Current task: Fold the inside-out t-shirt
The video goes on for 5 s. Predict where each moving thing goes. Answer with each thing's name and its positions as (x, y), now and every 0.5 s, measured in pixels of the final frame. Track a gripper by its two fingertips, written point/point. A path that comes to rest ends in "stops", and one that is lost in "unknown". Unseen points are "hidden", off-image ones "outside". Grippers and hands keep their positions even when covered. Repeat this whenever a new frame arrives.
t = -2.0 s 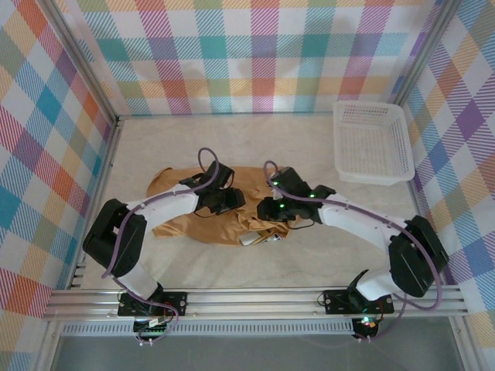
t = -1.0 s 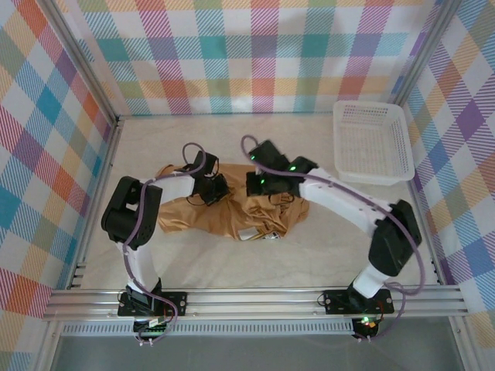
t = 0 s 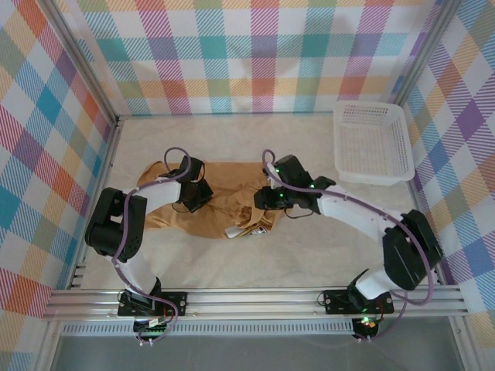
robot's left gripper: (208, 201)/(208, 200) (208, 201)/(208, 201) (207, 201)/(208, 201) (207, 201)/(208, 201) (207, 201)/(207, 201) (207, 193)/(208, 193) (208, 194)/(208, 194) (205, 193)/(205, 193) (201, 189)/(201, 189) (165, 187)/(177, 176) (133, 208)/(143, 191)
robot's right gripper: (254, 203)/(259, 203) (245, 217)/(254, 216) (260, 217)/(270, 217) (248, 221)/(258, 222) (240, 221)/(244, 221) (227, 214)/(227, 214) (223, 220)/(227, 218) (219, 222)/(228, 220) (267, 203)/(276, 204) (252, 196)/(267, 196) (245, 195)/(261, 196)

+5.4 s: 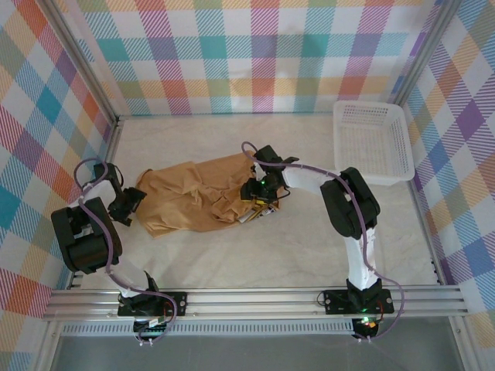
orange-brown t-shirt: (206, 195) (206, 195) (207, 194) (222, 193) (228, 192) (228, 191) (229, 161) (222, 136) (214, 151) (226, 170) (238, 189)
robot's left gripper: (132, 219)/(142, 202) (135, 220)/(136, 218) (139, 209)/(140, 207) (145, 204)/(150, 196) (161, 204)/(168, 196) (163, 197)/(163, 197) (133, 123)/(133, 123) (77, 102)/(77, 102) (103, 90)/(103, 90) (150, 147)/(160, 139) (153, 214)/(158, 210)
robot's right gripper: (243, 200)/(254, 202) (246, 199)/(246, 199) (250, 184)/(250, 184) (283, 173)/(284, 173) (282, 174)/(282, 174) (282, 173)/(282, 173) (285, 117)/(285, 118) (325, 89)/(325, 89) (318, 81)/(318, 81) (283, 116)/(292, 122) (254, 201)/(264, 203)

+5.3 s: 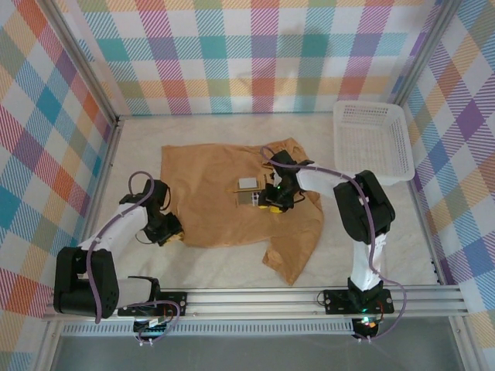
orange-brown t-shirt: (245, 200) (246, 198) (247, 193) (245, 197) (239, 203) (237, 202) stops
robot's left gripper: (169, 240)/(177, 234) (176, 234)/(177, 234) (157, 226)/(157, 226) (155, 236)/(157, 233) (149, 224)/(160, 212) (172, 184)/(180, 176) (167, 160)/(179, 151) (171, 167)/(183, 159) stops
robot's right gripper: (261, 207)/(271, 210) (266, 203)/(275, 206) (276, 198)/(284, 201) (279, 195)/(288, 199) (276, 189)/(287, 193) (272, 172)/(282, 175) (285, 160)/(295, 163) (281, 159)/(290, 163) (285, 160)/(285, 160) (277, 105)/(277, 105) (281, 160)/(289, 163)

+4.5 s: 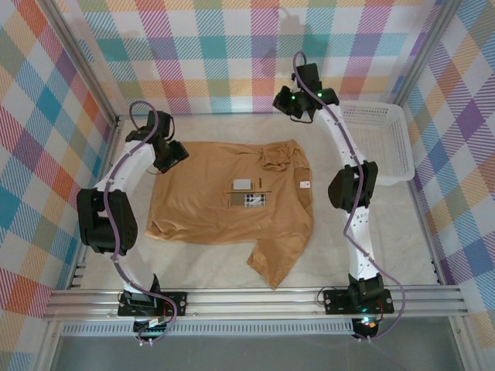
robot's left gripper: (170, 165)/(182, 157) (171, 167)/(183, 159) (172, 168)/(183, 160) (172, 168)/(183, 160) (172, 168)/(183, 160) (172, 168)/(183, 160) (173, 169)/(184, 161) (176, 176)/(186, 168) (184, 170)/(194, 162) (178, 164)/(188, 155) (181, 183)/(195, 173)
robot's right gripper: (277, 105)/(277, 105) (281, 160)/(289, 163) (282, 155)/(291, 158) (282, 156)/(291, 159) (284, 160)/(288, 162) (286, 153)/(286, 153) (273, 97)/(276, 99) (277, 133)/(282, 138) (273, 140)/(278, 143) (284, 133)/(290, 136) (273, 153)/(282, 157)

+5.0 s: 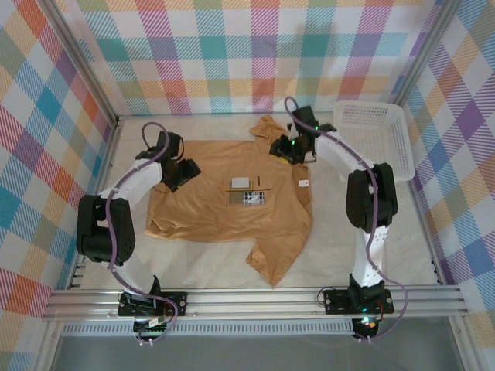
orange-brown t-shirt: (235, 196) (236, 185) (236, 172) (236, 172) (236, 172) (236, 171) (234, 169) (234, 180) (234, 191) (236, 197) (238, 198)
robot's left gripper: (181, 184)/(195, 174) (182, 178)/(196, 168) (160, 179)/(173, 170) (147, 203)/(156, 195) (152, 202)/(155, 200) (150, 197)/(150, 197) (138, 172)/(138, 172) (75, 107)/(75, 107) (89, 94)/(90, 94) (152, 150)/(153, 149) (161, 165)/(178, 153)
robot's right gripper: (273, 154)/(281, 158) (287, 158)/(295, 162) (286, 153)/(295, 157) (281, 191)/(291, 194) (278, 230)/(289, 232) (265, 247)/(274, 249) (265, 187)/(265, 187) (325, 94)/(325, 94) (345, 38)/(345, 38) (282, 111)/(285, 111) (274, 153)/(289, 154)

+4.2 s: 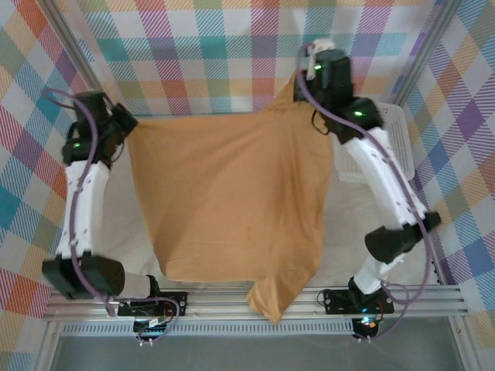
orange-brown t-shirt: (234, 196) (236, 197) (239, 199) (240, 201) (240, 202) (240, 202) (240, 202) (240, 202) (240, 201) (240, 201) (234, 183)
robot's left gripper: (126, 118)/(126, 118) (149, 151)/(163, 140) (173, 182)/(189, 169) (164, 208)/(180, 194) (160, 192)/(176, 178) (168, 195)/(183, 182) (169, 192)/(184, 180) (169, 192)/(184, 179) (168, 191)/(183, 179) (175, 194)/(189, 182) (175, 168)/(189, 156)
robot's right gripper: (308, 72)/(308, 72) (272, 126)/(288, 126) (272, 158)/(285, 161) (292, 198)/(305, 204) (269, 134)/(279, 137) (264, 135)/(276, 138) (267, 134)/(276, 137) (269, 133)/(269, 133) (248, 118)/(254, 123) (270, 147)/(280, 153) (286, 143)/(296, 148)

